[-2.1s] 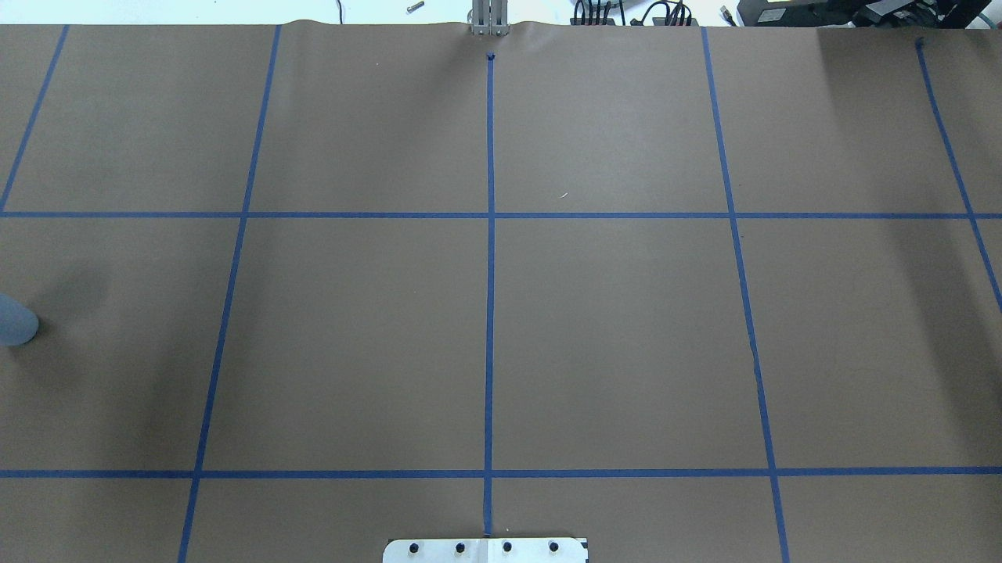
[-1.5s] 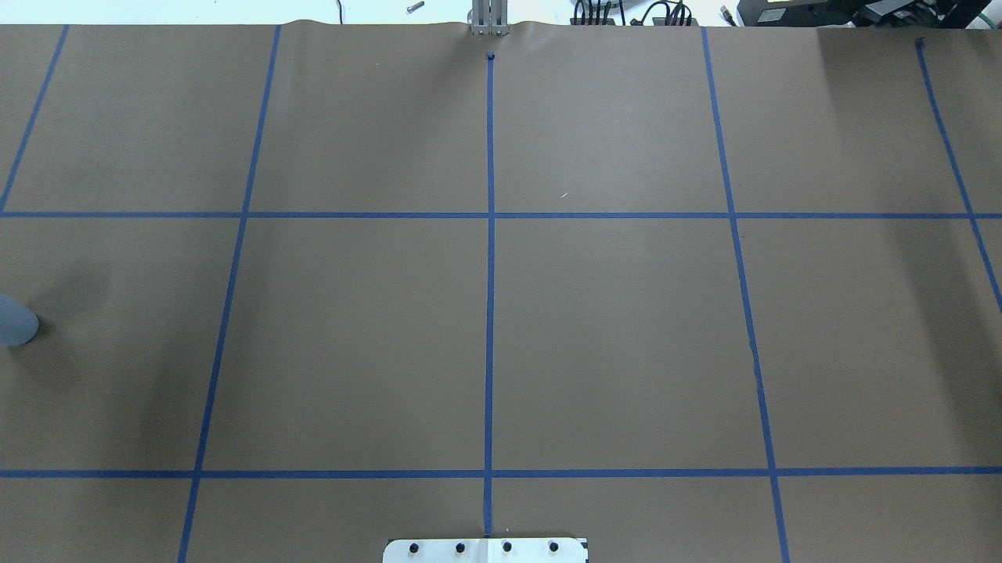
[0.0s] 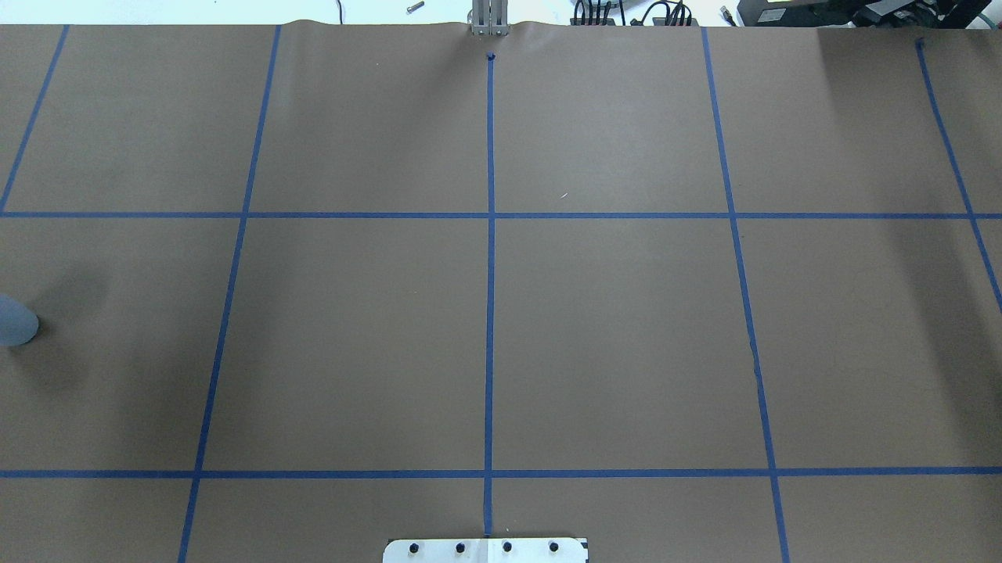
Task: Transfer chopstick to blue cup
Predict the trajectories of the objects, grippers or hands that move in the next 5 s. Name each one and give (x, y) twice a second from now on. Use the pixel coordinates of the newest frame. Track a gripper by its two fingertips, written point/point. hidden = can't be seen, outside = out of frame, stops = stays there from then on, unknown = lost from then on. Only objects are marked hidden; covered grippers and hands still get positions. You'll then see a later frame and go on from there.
blue cup: (9, 319) (9, 319) (9, 319) (9, 319) (9, 319) (12, 314) (16, 305) (63, 284) (191, 243) (319, 202) (420, 180)
robot's left gripper: outside outside outside outside outside outside outside outside (116, 151)/(119, 150) (317, 165)/(319, 164) (415, 190)/(418, 189)

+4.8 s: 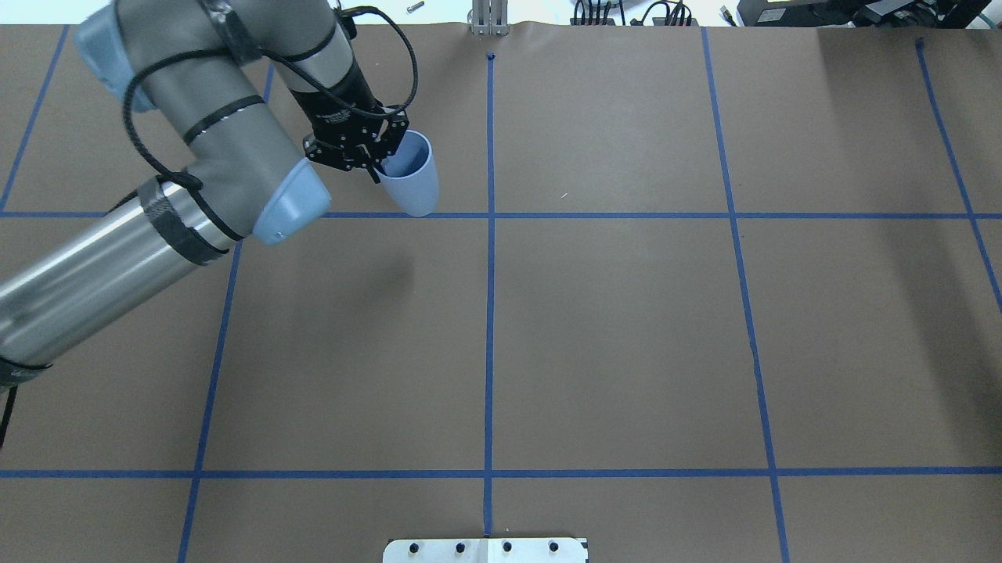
blue cup: (409, 174) (446, 196) (481, 218) (481, 223) stops
robot's left gripper: (398, 184)/(401, 183) (441, 207)/(444, 207) (457, 225)/(460, 224) (451, 222)/(490, 209) (416, 175)/(476, 153) (398, 173)/(459, 150) (390, 177)/(451, 154) stops

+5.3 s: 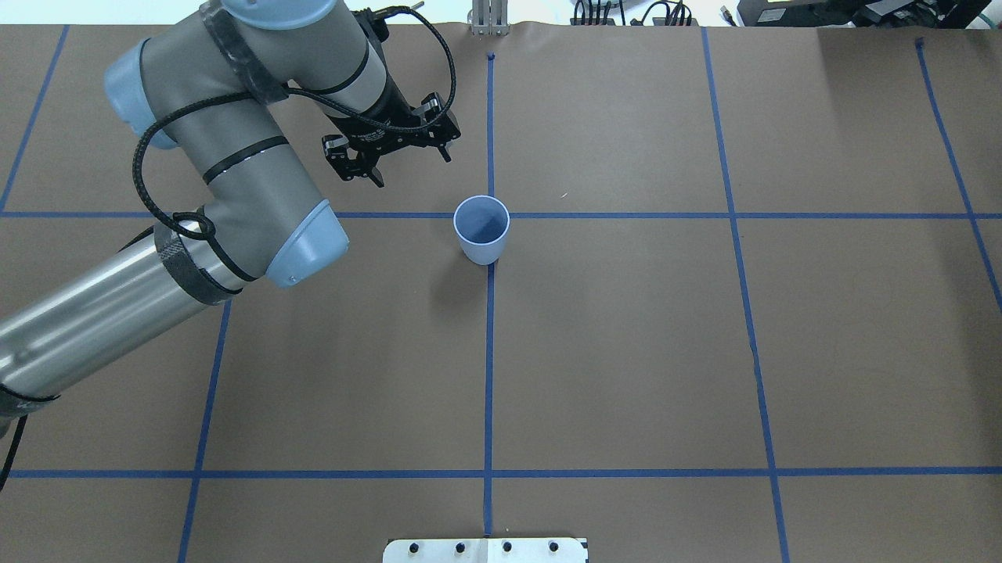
pink chopstick: hidden hidden hidden hidden hidden hidden hidden hidden (836, 69) (669, 92) (564, 117)
robot's left gripper: (383, 179)/(444, 156) (383, 179)/(443, 157) (384, 178)/(445, 155) (385, 179)/(446, 156) (379, 183)/(441, 161) (377, 184)/(438, 161) (365, 164)/(427, 143) (260, 104)/(323, 93) (143, 85)/(206, 82) (72, 90)/(134, 91) (56, 101)/(118, 102)
robot's right gripper: outside outside outside outside outside outside outside outside outside (656, 19)/(664, 20) (549, 52)/(557, 52)

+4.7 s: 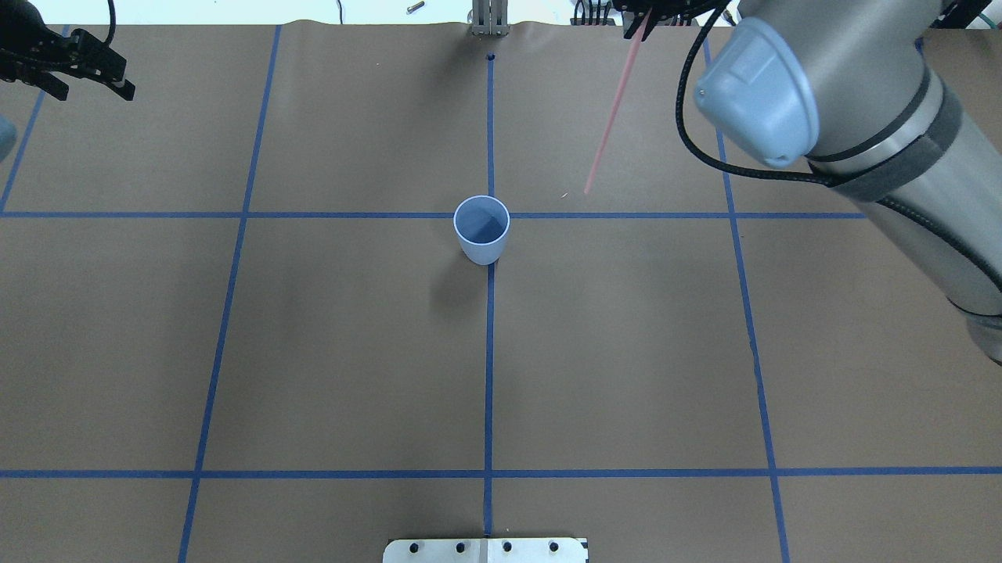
pink chopstick: (615, 106) (535, 126) (503, 146) (486, 167) (483, 181) (487, 194) (480, 187) stops
robot's left gripper: (63, 96)/(124, 98) (51, 102)/(112, 104) (45, 103)/(107, 105) (45, 103)/(106, 106) (43, 108)/(104, 110) (43, 108)/(103, 111) (43, 109)/(104, 111) (40, 109)/(102, 111) (27, 116)/(89, 117) outside/(40, 123) outside
robot's right gripper: (606, 30)/(614, 31) (523, 73)/(531, 73) (498, 82)/(505, 82) (484, 110)/(492, 110) (484, 131)/(491, 130) (489, 146)/(496, 145) (467, 137)/(516, 133) (511, 64)/(583, 67) (759, 42)/(826, 41) outside outside

